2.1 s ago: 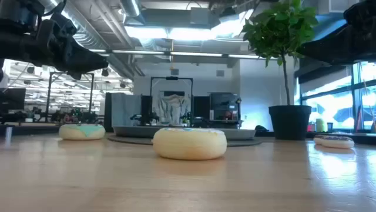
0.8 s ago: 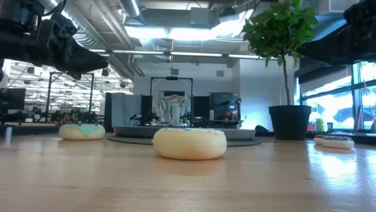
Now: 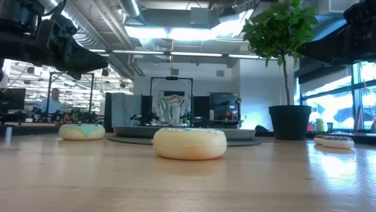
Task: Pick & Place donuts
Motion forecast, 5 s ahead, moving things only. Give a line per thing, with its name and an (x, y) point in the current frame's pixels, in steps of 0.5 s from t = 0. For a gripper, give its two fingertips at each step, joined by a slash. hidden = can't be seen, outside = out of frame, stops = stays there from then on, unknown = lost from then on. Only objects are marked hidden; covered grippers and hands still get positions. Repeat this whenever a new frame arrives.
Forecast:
robot's left gripper: (108, 65)/(107, 62) (108, 65)/(107, 62) (108, 65)/(107, 62) (108, 65)/(107, 62) (108, 66)/(107, 62) (108, 66)/(107, 62) (109, 68)/(108, 64) (109, 68)/(110, 61) (112, 56)/(113, 46) (103, 99)/(107, 95) (96, 119)/(99, 118)

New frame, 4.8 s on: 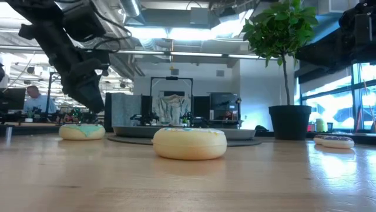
green frosted donut: (82, 132) (82, 132) (82, 131) (82, 131) (82, 131) (89, 126) (118, 103) (142, 107) (143, 118) (141, 121) (141, 122)
robot's left gripper: (98, 114)/(103, 112) (95, 121)/(96, 122) (87, 124)/(83, 127) (86, 125)/(83, 126) (86, 131)/(83, 132) (87, 129)/(87, 129) (125, 88)/(125, 88) (140, 103)/(140, 103) (138, 120)/(138, 120) stops

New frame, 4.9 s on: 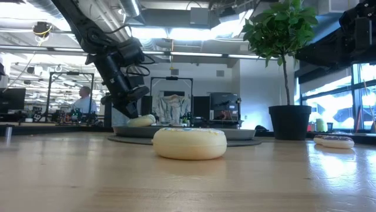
robot's left gripper: (136, 120)/(137, 120) (135, 120)/(138, 120) (137, 115)/(141, 115) (166, 78)/(168, 76) (196, 77)/(196, 75) (168, 78)/(164, 73) (183, 99)/(180, 98) (191, 127)/(188, 127) (190, 132)/(188, 131) stops

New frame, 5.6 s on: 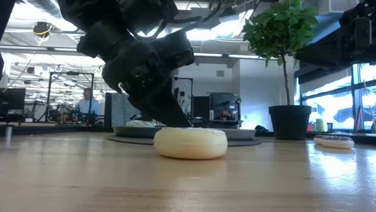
yellow sprinkled donut: (190, 143) (176, 103) (162, 85) (175, 120) (169, 121) (167, 122) (167, 124) (167, 125) (165, 128) stops
robot's left gripper: (193, 138)/(192, 137) (177, 96)/(177, 96) (160, 83)/(161, 83) (171, 118)/(171, 118) (165, 114)/(165, 114) (163, 119)/(163, 119) (163, 120)/(165, 120) (161, 121)/(165, 121) (166, 107)/(171, 107) (183, 77)/(187, 75) (183, 73)/(187, 70)
robot's right gripper: (299, 53)/(297, 56) (299, 53)/(297, 56) (299, 53)/(297, 56) (299, 53)/(297, 56) (299, 53)/(297, 56) (299, 53)/(297, 56) (299, 53)/(297, 56) (299, 53)/(297, 56) (299, 51)/(298, 55) (297, 61)/(297, 63) (315, 102)/(318, 102)

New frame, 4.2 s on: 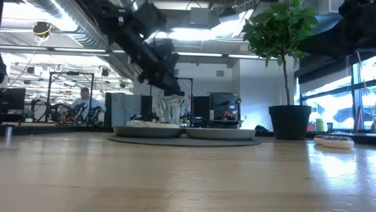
small chocolate frosted donut: (327, 140) (327, 140) (327, 140) (327, 140) (327, 140) (328, 140) (316, 132) (240, 92) (224, 121) (221, 128) (221, 131)
robot's left gripper: (176, 91)/(180, 90) (183, 72)/(188, 70) (184, 71)/(188, 69) (183, 72)/(188, 69) (183, 72)/(188, 69) (183, 71)/(188, 69) (184, 71)/(188, 69) (180, 72)/(184, 70) (177, 76)/(180, 75) stops
robot's right gripper: (302, 44)/(299, 47) (307, 81)/(310, 82) (322, 115)/(327, 115) (326, 131)/(333, 130) (328, 136)/(335, 135) (331, 143)/(336, 141) (318, 128)/(318, 128) (241, 91)/(241, 91) (223, 121)/(223, 121) (221, 130)/(221, 130) (218, 129)/(221, 128)

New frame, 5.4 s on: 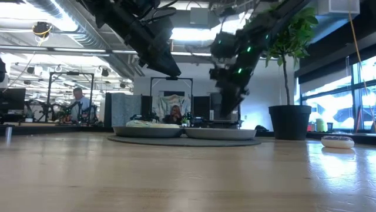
small dark sprinkled donut: (338, 143) (338, 143) (338, 142) (338, 142) (339, 142) (340, 142) (340, 142) (340, 142) (328, 135) (276, 109) (249, 118)
robot's right gripper: (222, 113)/(225, 113) (295, 113)/(293, 115) (332, 140)/(336, 139) (331, 138)/(332, 137) (334, 139)/(336, 138) (336, 140)/(339, 139) (336, 140)/(341, 140) (338, 144)/(340, 144) (337, 143)/(338, 143) (262, 94)/(263, 94) (239, 112)/(239, 112)

